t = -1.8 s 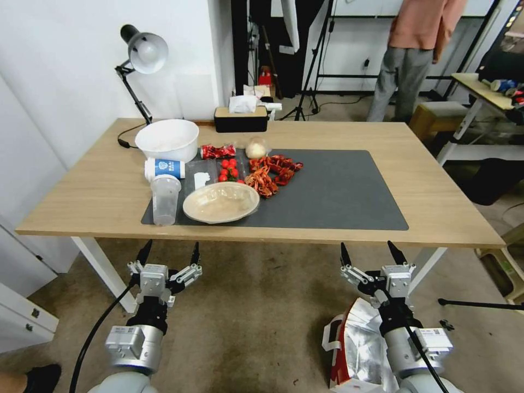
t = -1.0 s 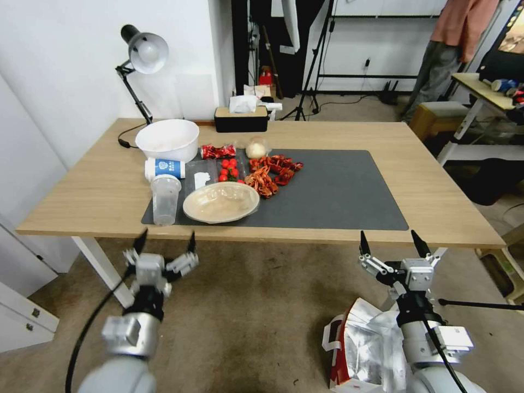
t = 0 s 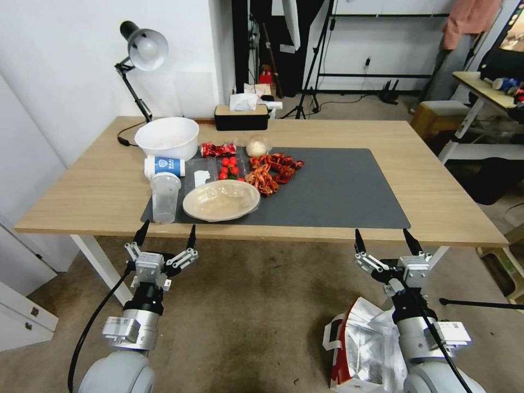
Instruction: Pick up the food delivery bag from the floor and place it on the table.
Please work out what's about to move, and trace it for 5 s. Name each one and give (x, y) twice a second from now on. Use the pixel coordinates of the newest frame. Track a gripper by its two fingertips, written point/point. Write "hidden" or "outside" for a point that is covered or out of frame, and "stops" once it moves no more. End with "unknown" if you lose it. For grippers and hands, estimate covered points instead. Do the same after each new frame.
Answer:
red and white food delivery bag: (369, 350) (370, 349) (372, 347) (374, 346) (376, 345) (378, 343) (380, 342) (385, 342) (390, 341) (394, 340) (398, 339)
robot's left gripper: (151, 220)/(195, 225) (153, 222)/(197, 227) (154, 222)/(198, 227) (157, 226)/(200, 232) (159, 227)/(201, 233) (161, 230)/(202, 236) (165, 232)/(206, 239) (166, 233)/(207, 240) (168, 234)/(209, 241) (172, 236)/(212, 244) (174, 237)/(214, 245)

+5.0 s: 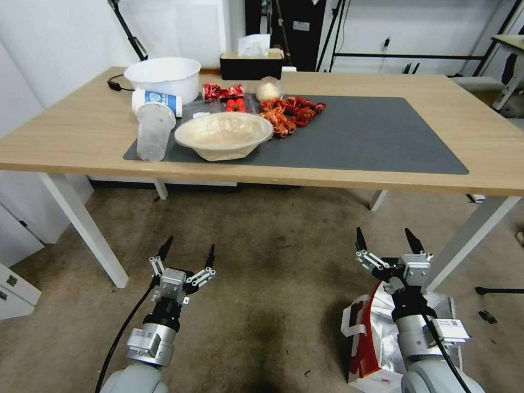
red and white food delivery bag: (398, 339) (402, 338) (406, 338) (409, 337) (414, 336) (418, 335) (422, 334) (426, 333) stops
robot's right gripper: (406, 230)/(359, 229) (407, 229)/(361, 228) (406, 230)/(360, 229) (407, 230)/(361, 229) (407, 231)/(361, 229) (406, 231)/(360, 230) (407, 231)/(361, 230) (407, 232)/(361, 230) (408, 232)/(362, 231) (436, 235)/(388, 234) (466, 246)/(417, 243)

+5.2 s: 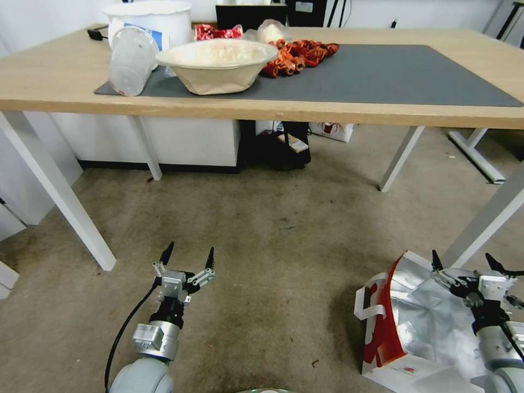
red and white food delivery bag: (428, 332) (428, 332) (428, 332) (428, 332) (428, 332) (429, 331) (423, 321) (396, 298) (384, 303) (384, 310) (386, 313)
robot's right gripper: (477, 249)/(427, 246) (507, 269)/(455, 265) (521, 278)/(468, 272) (503, 282)/(462, 277) (477, 285)/(463, 283) (471, 284)/(470, 284) (449, 252)/(449, 252) (410, 217)/(410, 217) (379, 194)/(379, 194) (369, 207)/(369, 207) (371, 208)/(371, 209)

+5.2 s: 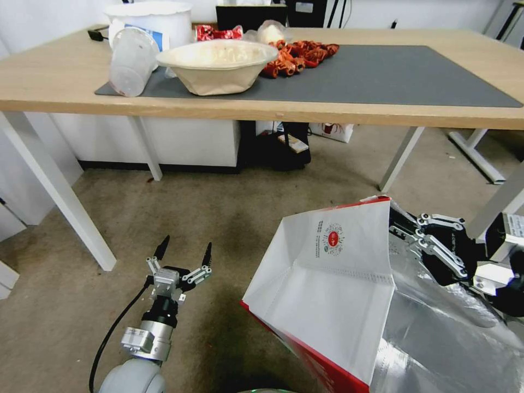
red and white food delivery bag: (386, 312) (384, 314) (385, 316) (386, 316) (386, 322) stops
robot's right gripper: (372, 208)/(372, 208) (372, 209)/(372, 210) (372, 212)/(372, 212) (373, 212)/(373, 213) (372, 217)/(372, 217) stops

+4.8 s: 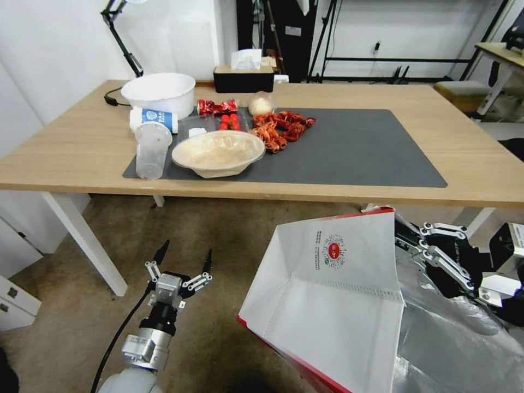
red and white food delivery bag: (387, 323) (388, 325) (391, 329) (391, 329) (391, 328) (389, 329) (387, 327) (387, 327) (381, 316) (371, 280) (375, 222)
robot's right gripper: (373, 219)/(373, 219) (374, 221)/(374, 222) (377, 224)/(377, 224) (377, 223)/(377, 224) (376, 223)/(376, 223) (373, 223)/(373, 223) (372, 223)/(372, 223) (371, 223)/(371, 223) (372, 221)/(372, 221) (390, 162)/(390, 162) (439, 76)/(439, 76)

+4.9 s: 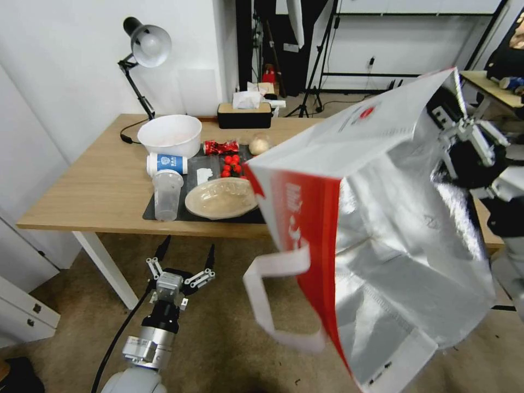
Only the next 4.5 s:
red and white food delivery bag: (373, 229) (386, 191) (396, 165) (399, 159) (398, 153) (387, 146) (367, 142) stops
robot's right gripper: (429, 86)/(429, 86) (463, 53)/(463, 53) (494, 53)/(494, 53) (494, 63)/(494, 62) (470, 78)/(470, 78) (459, 88)/(456, 84) (461, 92)/(443, 79) (470, 106)/(438, 94) (462, 137)/(419, 135) (433, 189)/(387, 192)

